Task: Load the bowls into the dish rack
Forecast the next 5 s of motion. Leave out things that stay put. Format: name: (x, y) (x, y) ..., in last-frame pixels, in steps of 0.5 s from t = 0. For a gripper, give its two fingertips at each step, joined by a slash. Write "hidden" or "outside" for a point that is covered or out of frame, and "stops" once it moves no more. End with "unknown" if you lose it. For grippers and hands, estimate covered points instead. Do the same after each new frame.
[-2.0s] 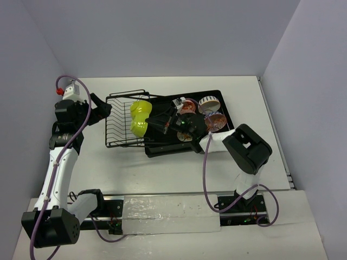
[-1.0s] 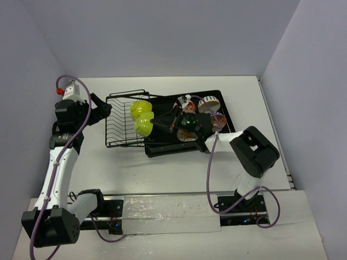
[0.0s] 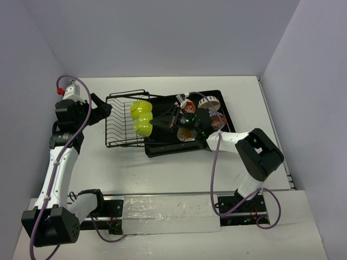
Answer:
square lime-green bowl with white interior: (143, 125) (143, 126) (142, 129) (142, 129) (142, 129) (139, 129) (133, 131) (130, 131) stops
robot's left gripper: (96, 113)/(111, 106) (96, 113)/(112, 106) (97, 113)/(112, 106) (97, 113)/(112, 106) (97, 113)/(112, 106) (97, 113)/(112, 106) (97, 113)/(112, 106) (95, 113)/(111, 106) (78, 122)/(93, 109) stops
robot's right gripper: (151, 122)/(151, 122) (151, 122)/(151, 122) (152, 125)/(152, 126) (153, 125)/(154, 127) (153, 126)/(154, 127) (155, 130)/(158, 132) (158, 131)/(161, 132) (135, 112)/(140, 112) (120, 135)/(125, 133) (118, 137)/(123, 135) (115, 140)/(121, 137)

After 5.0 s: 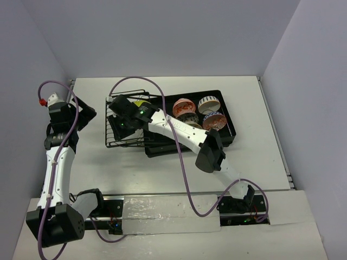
square lime-green bowl with white interior: (130, 131) (130, 131) (130, 131) hidden hidden hidden (131, 138) (136, 136) (140, 133) stops
round lime-green bowl: (141, 110) (141, 110) (141, 110) (141, 112) (142, 114) (142, 116) stops
robot's right gripper: (115, 140)/(121, 137) (116, 139)/(122, 136) (116, 138)/(121, 135) (115, 140)/(120, 137) (117, 143)/(118, 143) (121, 144)/(121, 144) (126, 143)/(126, 143) (137, 135)/(137, 135) (145, 135)/(145, 135) (147, 136)/(147, 136) (148, 137)/(148, 137)

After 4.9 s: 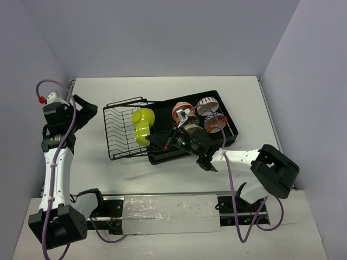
robot's right gripper: (147, 136)/(147, 136) (152, 137)/(152, 137) (151, 136)/(151, 136) (152, 136)/(152, 136) (156, 135)/(156, 135) stops

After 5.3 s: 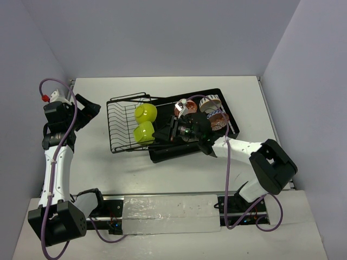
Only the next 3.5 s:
square lime-green bowl with white interior: (144, 133) (144, 132) (144, 132) (139, 132) (133, 132) stops
robot's left gripper: (87, 117)/(99, 106) (87, 117)/(99, 106) (87, 117)/(99, 106) (87, 117)/(100, 106) (87, 117)/(100, 106) (87, 117)/(100, 106) (86, 117)/(99, 105) (98, 113)/(113, 106)
robot's right gripper: (154, 135)/(156, 135) (153, 134)/(156, 134) (153, 133)/(157, 133) (154, 132)/(157, 133) (162, 135)/(166, 136) (166, 136)/(170, 136) (171, 129)/(176, 128) (192, 130)/(201, 128)

